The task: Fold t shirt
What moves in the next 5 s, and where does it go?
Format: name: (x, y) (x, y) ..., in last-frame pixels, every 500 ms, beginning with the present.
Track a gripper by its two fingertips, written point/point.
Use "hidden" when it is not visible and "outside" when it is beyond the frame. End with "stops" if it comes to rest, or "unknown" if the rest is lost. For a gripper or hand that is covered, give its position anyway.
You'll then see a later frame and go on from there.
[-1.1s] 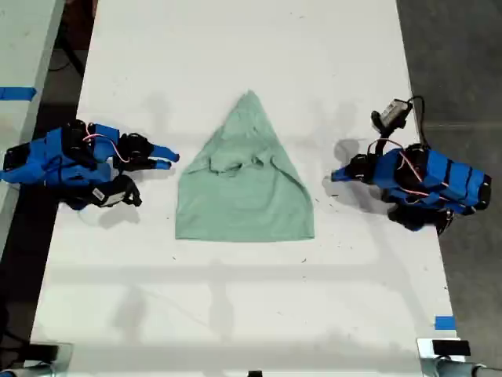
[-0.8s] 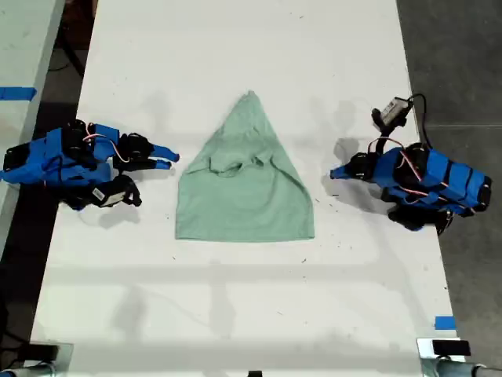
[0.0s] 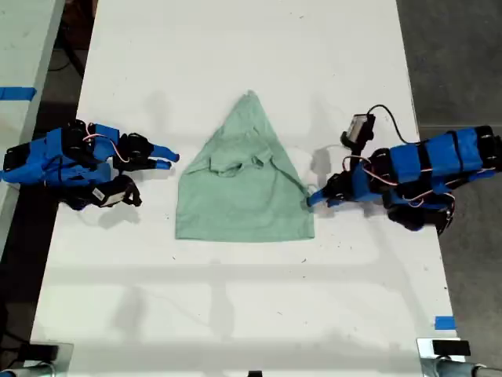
robot's right gripper: (327, 205)/(314, 202) (312, 213)/(301, 211) (312, 208)/(310, 208) (265, 206)/(264, 206) (255, 208)/(236, 211) (305, 183)/(295, 182) (332, 189)/(330, 188) stops

